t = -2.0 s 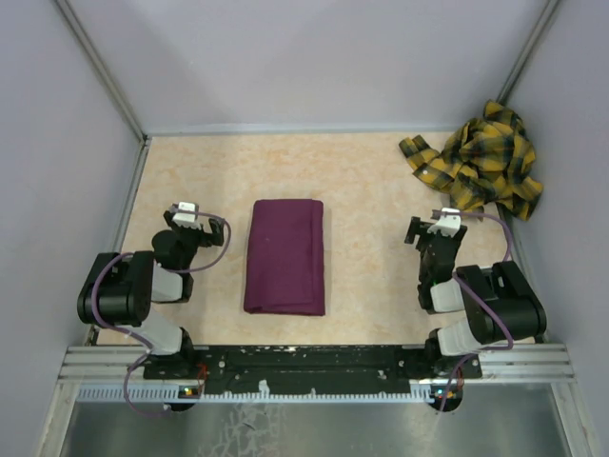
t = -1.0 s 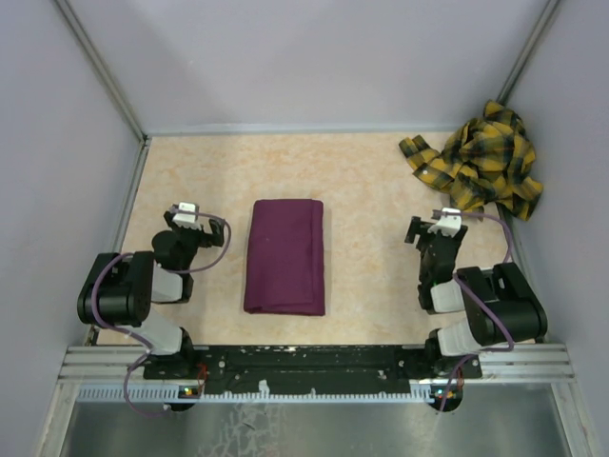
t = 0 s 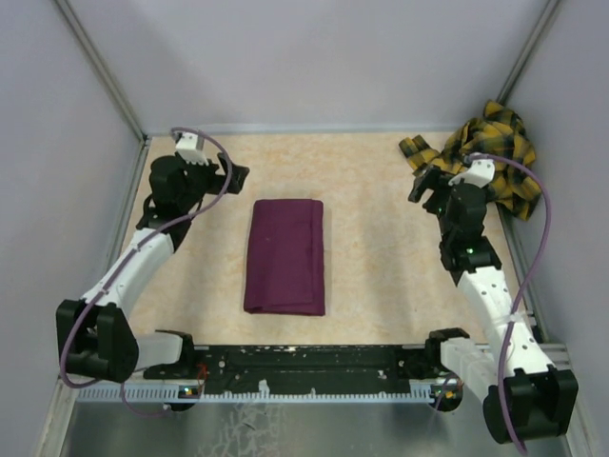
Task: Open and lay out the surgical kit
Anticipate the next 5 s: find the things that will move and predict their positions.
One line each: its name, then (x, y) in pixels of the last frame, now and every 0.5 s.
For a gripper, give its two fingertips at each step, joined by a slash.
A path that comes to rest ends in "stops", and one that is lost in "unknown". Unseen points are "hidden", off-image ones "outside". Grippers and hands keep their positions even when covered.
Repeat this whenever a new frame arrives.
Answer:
robot's left gripper: (220, 166)/(247, 169) (220, 166)/(249, 167) (235, 199)/(263, 192) (271, 246)/(304, 252) (286, 279)/(318, 289) (289, 286)/(315, 295) (300, 295)/(303, 296) (274, 273)/(274, 273) (222, 253)/(222, 253) (248, 252)/(248, 252) (297, 264)/(297, 264)
robot's right gripper: (419, 178)/(449, 188) (404, 188)/(431, 200) (390, 198)/(413, 207) (379, 217)/(398, 224) (376, 237)/(393, 245) (377, 239)/(394, 247) (377, 241)/(393, 249) (375, 242)/(392, 250) (361, 245)/(377, 252) stops

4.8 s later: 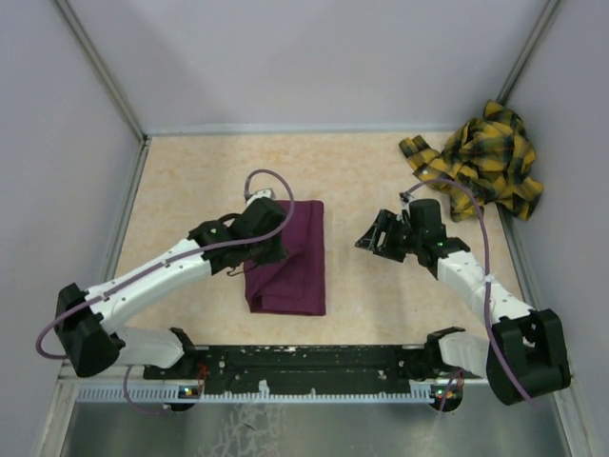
robot's left gripper: (284, 254)/(284, 254) (295, 285)/(302, 286) (292, 293)/(307, 296) (293, 293)/(293, 293) (289, 282)/(317, 288) (291, 231)/(320, 234) (291, 232)/(317, 236) (295, 239)/(311, 242) (287, 234)/(308, 237) (280, 228)/(300, 229) (284, 233)/(301, 236)

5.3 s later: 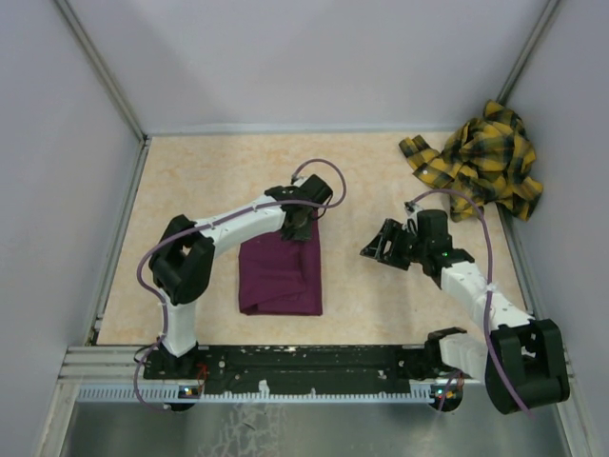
purple cloth wrap: (281, 259) (277, 259) (262, 260) (246, 262) (246, 262) (246, 262) (246, 262) (246, 262) (246, 262) (246, 262) (266, 261)
robot's left gripper: (291, 236)/(296, 236) (275, 226)/(275, 226) (205, 229)/(207, 228) (171, 228)/(201, 215) (185, 228)/(214, 214) stops
robot's right gripper: (363, 251)/(378, 257) (362, 253)/(377, 259) (352, 252)/(368, 257) (331, 257)/(348, 258) (290, 251)/(310, 247) (263, 250)/(283, 244) (260, 249)/(280, 244) (264, 250)/(276, 246) (271, 249)/(272, 249) (289, 239)/(289, 239) (373, 236)/(396, 242)

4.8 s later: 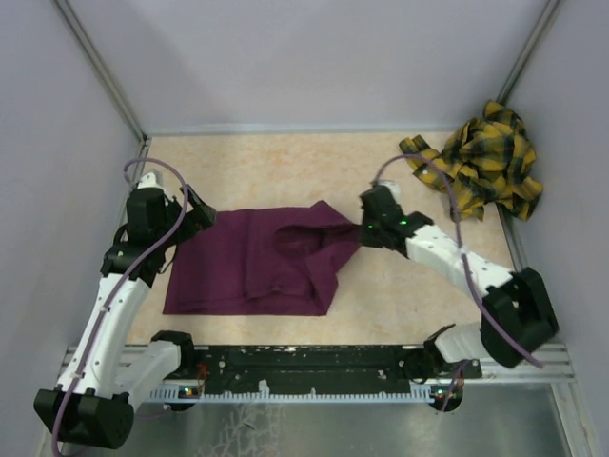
purple cloth wrap: (258, 260) (281, 262) stops
robot's left gripper: (185, 226)/(212, 211) (188, 227)/(215, 212) (190, 228)/(218, 213) (194, 229)/(222, 216) (195, 231)/(223, 218) (196, 232)/(223, 218) (196, 232)/(223, 219) (207, 248)/(233, 236) (226, 274)/(257, 270) (231, 287)/(264, 285) (236, 289)/(268, 287)
robot's right gripper: (361, 238)/(363, 238) (372, 236)/(398, 243) (350, 245)/(376, 246) (313, 289)/(336, 273) (304, 306)/(324, 286) (313, 294)/(334, 279) (316, 283)/(330, 274) (323, 275)/(323, 274) (317, 259)/(317, 259) (318, 253)/(318, 253) (316, 242)/(316, 242)

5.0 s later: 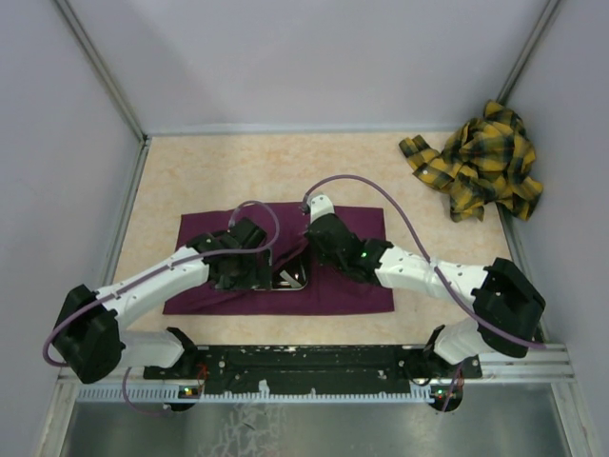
purple cloth wrap: (281, 261) (281, 261) (281, 260) (281, 259) (282, 250) (283, 238) stops
robot's left gripper: (236, 289)/(268, 287) (232, 281)/(264, 278) (243, 266)/(256, 264) (245, 226)/(245, 226) (242, 177)/(242, 177) (249, 145)/(249, 145) (232, 132)/(249, 126) (211, 126)/(236, 115) (211, 165)/(236, 152) (212, 191)/(237, 177) (212, 191)/(237, 177)
robot's right gripper: (316, 242)/(316, 242) (317, 241)/(317, 241) (317, 237)/(317, 236) (313, 208)/(313, 208) (311, 170)/(312, 170) (317, 143)/(317, 142) (319, 127)/(328, 125) (347, 122)/(369, 121) (339, 155)/(359, 155) (340, 177)/(360, 182) (349, 176)/(360, 181)

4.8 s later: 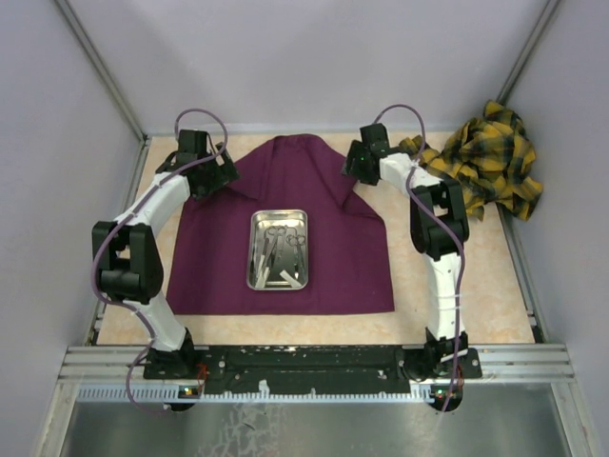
robot's left gripper: (212, 191)/(237, 177) (211, 191)/(237, 177) (208, 190)/(233, 176) (208, 190)/(235, 178) (220, 196)/(245, 184) (227, 201)/(250, 187) (238, 183)/(241, 181) (222, 177)/(222, 177) (207, 167)/(207, 167) (211, 160)/(212, 157) (208, 155)/(211, 147)
robot's right gripper: (344, 175)/(361, 181) (357, 174)/(357, 174) (372, 145)/(373, 146) (371, 147)/(382, 151) (368, 169)/(378, 173) (368, 181)/(378, 186) (368, 183)/(378, 187) (368, 183)/(377, 187) (367, 190)/(376, 194) (366, 193)/(374, 196) (363, 193)/(372, 196)

